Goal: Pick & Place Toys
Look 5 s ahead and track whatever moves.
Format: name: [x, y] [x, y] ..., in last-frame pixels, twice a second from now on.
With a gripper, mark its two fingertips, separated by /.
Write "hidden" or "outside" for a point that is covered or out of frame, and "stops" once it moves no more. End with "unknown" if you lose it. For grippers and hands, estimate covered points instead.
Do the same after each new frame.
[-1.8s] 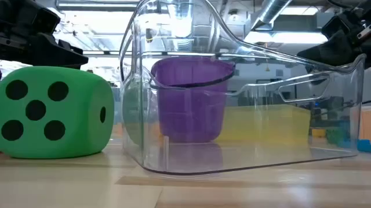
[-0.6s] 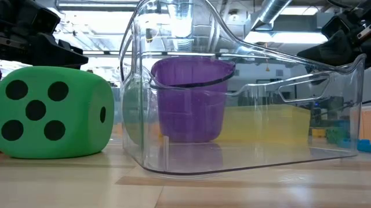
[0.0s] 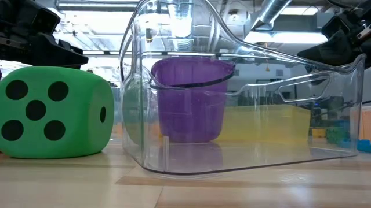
robot's left gripper: [88, 62]/[87, 61] [88, 62]/[87, 61] [93, 64]/[92, 63] [101, 16]/[100, 15] outside outside outside outside outside outside outside
robot's right gripper: [299, 55]/[299, 55] [298, 55]/[298, 55] [299, 55]/[299, 55] [297, 25]/[297, 25] outside outside outside outside outside outside [322, 5]/[342, 17]

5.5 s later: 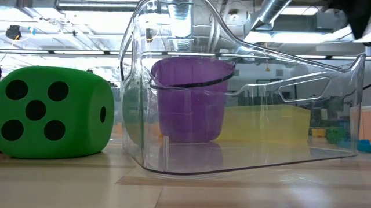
peach sponge block: [366, 123] [366, 123] [366, 123] [366, 123] [368, 109] [351, 64] [305, 15] [254, 6] [227, 6] [203, 6] [190, 8]
robot's right gripper: [367, 39]/outside outside outside outside outside outside [311, 11]/[313, 15] [271, 3]/[271, 7] outside/[239, 4] [221, 4]/[220, 7] [211, 1]/[209, 5]

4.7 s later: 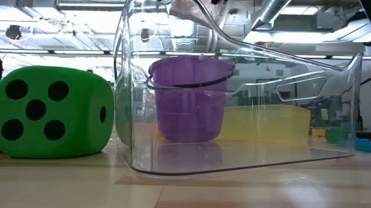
peach sponge block: [194, 8] [188, 8] [183, 7] [166, 8] [145, 15] [114, 52] [117, 94] [119, 101] [120, 106] [119, 114] [118, 117]
robot's left gripper: outside [186, 1]/outside outside [174, 8]/[174, 4] [133, 7]/[133, 3] [112, 48]/[110, 45] [110, 87]/[108, 86] [110, 92]/[108, 90] [112, 97]/[109, 95] [113, 105]/[111, 104] [114, 105]/[109, 103]
robot's right gripper: [214, 2]/[212, 6] [210, 1]/[209, 5] [209, 2]/[208, 6] outside/[208, 5] outside outside stops

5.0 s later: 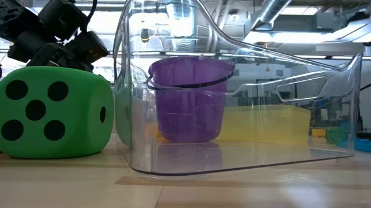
robot's left gripper: [114, 105]/[109, 103] [113, 106]/[106, 103] [115, 106]/[107, 102] [124, 90]/[118, 83] [134, 25]/[133, 12] outside outside outside [47, 5]/outside outside outside

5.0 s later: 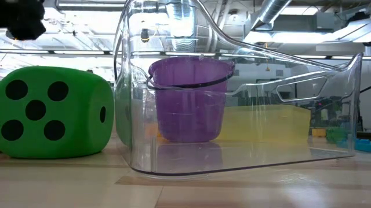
pale pink sponge block: hidden hidden hidden hidden hidden [56, 5] [86, 29] [117, 53] [123, 70] [128, 87] [128, 95]
robot's left gripper: outside outside outside outside outside outside [121, 27]/[121, 23] [114, 48]/[112, 46] [121, 66]/[119, 63] [126, 81]/[124, 79] [123, 89]/[121, 88]

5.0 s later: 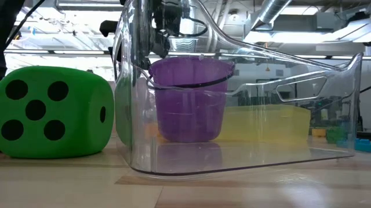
pale pink sponge block: [128, 95] [127, 102] [124, 116] stops
robot's left gripper: [123, 89]/[121, 88] [121, 96]/[119, 95] [116, 105]/[114, 104] [119, 105]/[116, 104] [118, 105]/[115, 103] [120, 105]/[115, 103] [127, 87]/[120, 82] [136, 42]/[132, 34] [131, 26]/[131, 17] [113, 30]/[114, 21] [90, 29]/[89, 19]

